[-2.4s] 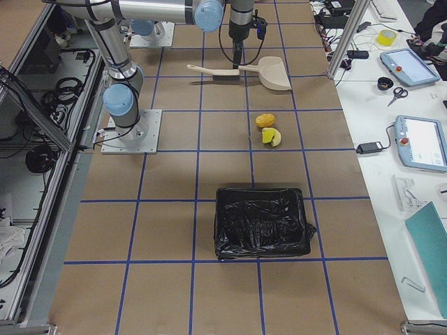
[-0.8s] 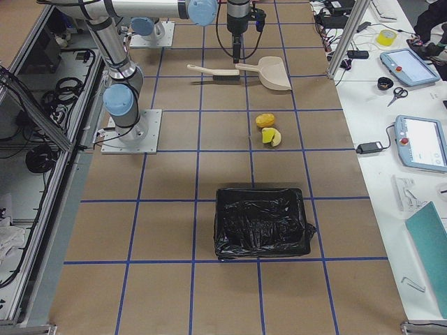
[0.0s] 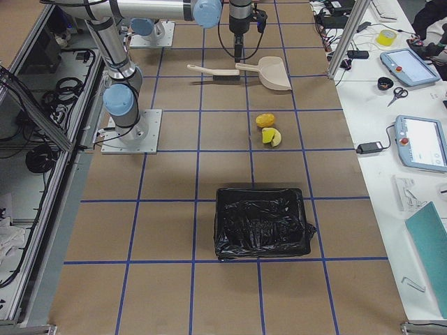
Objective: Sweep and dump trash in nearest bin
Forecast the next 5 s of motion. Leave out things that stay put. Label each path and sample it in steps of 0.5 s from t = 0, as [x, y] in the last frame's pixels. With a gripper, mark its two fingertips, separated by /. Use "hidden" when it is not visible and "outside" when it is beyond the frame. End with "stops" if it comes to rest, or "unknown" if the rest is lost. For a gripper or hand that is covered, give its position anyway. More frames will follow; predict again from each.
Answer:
beige brush with black bristles: [218, 73] [218, 73] [218, 73] [218, 73] [218, 73] [218, 73] [218, 73] [218, 73] [218, 72] [220, 71] [226, 65]
robot's left gripper: outside outside/[221, 8] [212, 15]/[208, 24] [203, 38]/[200, 47] [200, 50]/[197, 59] [199, 58]/[196, 68] [199, 64]/[196, 73] [199, 67]/[196, 74] [198, 70]/[197, 73] [200, 68]/[199, 71] [203, 64]/[202, 67]
robot's right gripper: [238, 47]/[237, 62] [246, 47]/[246, 61] [253, 49]/[254, 62] [254, 54]/[256, 66] [250, 54]/[254, 66] [249, 62]/[254, 72] [246, 66]/[250, 75] [246, 66]/[249, 74] [246, 66]/[248, 74] [247, 68]/[248, 72] [253, 65]/[254, 68]

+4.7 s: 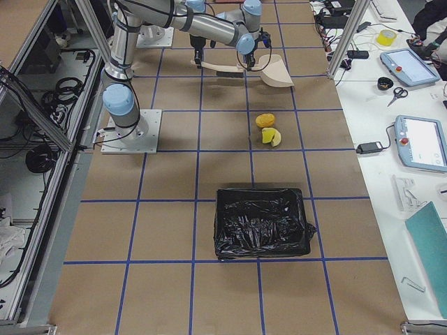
beige dustpan: [272, 70] [283, 76] [293, 82] [294, 98] [289, 115] [281, 127] [275, 139] [275, 146] [275, 154] stops
beige brush with black bristles: [221, 69] [229, 62] [236, 55] [248, 54] [258, 57] [265, 66] [270, 76] [267, 91] [264, 105] [263, 116] [263, 121]
orange-yellow potato-like lump: [265, 120] [265, 120] [265, 120] [265, 120] [265, 120] [265, 120] [265, 120] [265, 121] [265, 122] [265, 125] [267, 131]
yellow and green sponge: [267, 136] [267, 136] [267, 136] [267, 136] [267, 136] hidden hidden hidden hidden [270, 138] [276, 142]
robot's left gripper: [201, 66]/[201, 69] [204, 62]/[204, 66] [215, 55]/[214, 58] [227, 52]/[227, 55] [240, 59]/[241, 62] [249, 75]/[251, 78] [252, 90]/[253, 93] [248, 100]/[249, 103] [242, 106]/[244, 110] [241, 110]/[242, 113] [242, 116]/[244, 120]
robot's right gripper: [247, 67]/[249, 71] [257, 66]/[259, 70] [266, 77]/[270, 81] [273, 102]/[279, 105] [271, 124]/[279, 127] [267, 146]/[275, 148] [270, 167]/[279, 168] [270, 172]/[278, 174] [268, 175]/[276, 177] stops

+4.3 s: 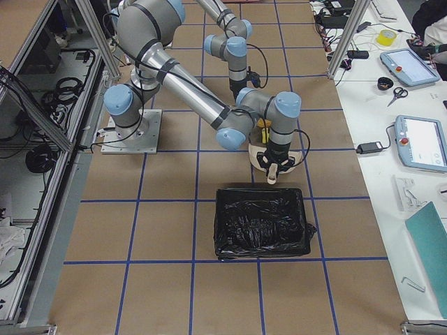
beige brush with black bristles: [263, 113] [263, 119] [263, 125] [263, 130] [260, 132] [255, 131] [250, 129] [251, 127] [264, 124] [276, 121] [282, 120]
orange-yellow potato-like lump: [265, 122] [266, 128] [267, 134] [269, 140] [268, 145] stops
yellow and green sponge: [267, 136] [274, 140] [280, 144] [286, 148] stops
robot's left gripper: [241, 109]/[242, 112] [242, 113]/[243, 116] [244, 121]/[245, 124] [243, 129]/[245, 132] [239, 133]/[241, 136] [233, 136]/[235, 139] [228, 135]/[230, 137] [241, 122]/[243, 124] [259, 113]/[261, 116] [263, 119]/[264, 122] [262, 126]/[263, 129]

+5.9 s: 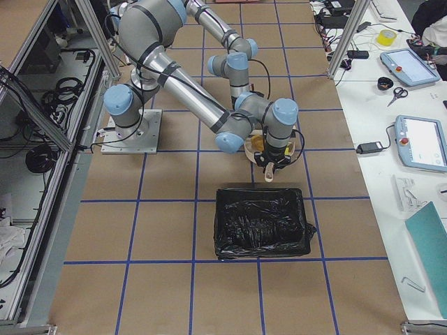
beige dustpan: [270, 151] [271, 147] [272, 144] [279, 139] [277, 153] [270, 174] [262, 196] [256, 211] [250, 225] [247, 234] [247, 236]
beige brush with black bristles: [265, 125] [276, 112] [285, 98] [288, 74] [274, 65] [251, 64] [228, 62] [224, 65] [222, 67] [220, 70] [218, 73]
orange-yellow potato-like lump: [261, 142] [262, 138] [263, 134] hidden hidden hidden hidden hidden hidden [236, 217] [259, 218]
yellow and green sponge: [285, 150] [286, 147] [287, 144] [293, 139] [290, 153] [283, 174] [276, 196] [272, 212] [268, 229] [266, 237] [267, 234]
pale yellow crescent piece: [283, 144] [284, 141] [285, 137] [289, 132] [286, 144] [280, 164] [273, 185] [271, 201] [269, 216] [267, 225] [267, 225]
robot's left gripper: [246, 134]/[247, 137] [250, 127]/[251, 129] [261, 100]/[263, 102] [269, 69]/[271, 71] [248, 60]/[248, 62] [221, 56]/[221, 59] [206, 56]/[205, 58] [204, 59]/[203, 62] [201, 62]/[201, 64] [200, 61]/[199, 66] [206, 52]/[203, 61]
robot's right gripper: [264, 172]/[272, 173] [264, 171]/[272, 172] [263, 166]/[271, 168] [262, 163]/[269, 165] [269, 161]/[278, 163] [255, 192]/[264, 194] [240, 228]/[251, 231] [235, 254]/[246, 256] [231, 265]/[243, 269] [232, 264]/[244, 267] [234, 264]/[246, 267]

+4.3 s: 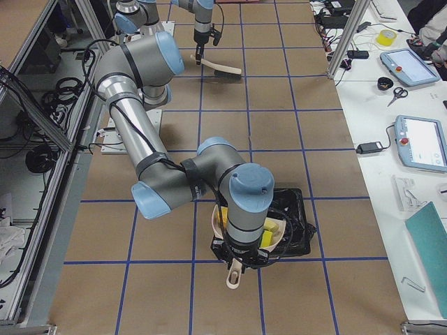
beige dustpan: [247, 234] [247, 235] [248, 236] [246, 237] [250, 235] [256, 232] [262, 229] [278, 200] [298, 158] [319, 115] [312, 83]
orange-yellow potato-like lump: [227, 216] [249, 217] [271, 218] [277, 220] hidden hidden hidden hidden hidden [277, 224] [277, 224]
pale yellow crescent piece: [267, 225] [267, 225] [267, 225] [266, 225] hidden hidden hidden hidden hidden [254, 213] [254, 213]
robot's left gripper: [200, 62]/[199, 65] [202, 56]/[200, 65] [216, 40]/[213, 50] [238, 10]/[240, 19] outside outside outside outside stops
robot's right gripper: [229, 268]/[241, 272] [234, 262]/[245, 265] [235, 265]/[247, 268] [232, 262]/[244, 265] [230, 253]/[243, 257] [229, 252]/[242, 256] [239, 247]/[252, 250] [265, 205]/[277, 209] [283, 152]/[291, 156] [290, 110]/[297, 114] [281, 74]/[284, 78]

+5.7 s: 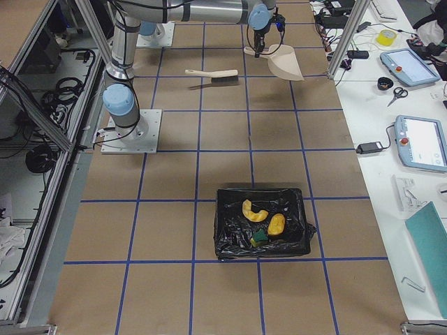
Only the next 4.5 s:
beige dustpan: [281, 61] [275, 64] [269, 68] [266, 70] stops
robot's right gripper: [256, 54]/[257, 58] [244, 55]/[244, 59] [243, 57]/[244, 61] [245, 61]/[245, 65] [244, 63]/[245, 67] [246, 64]/[247, 67] [247, 63]/[248, 67] [247, 63]/[248, 67] [248, 63]/[248, 67] [248, 59]/[250, 68]

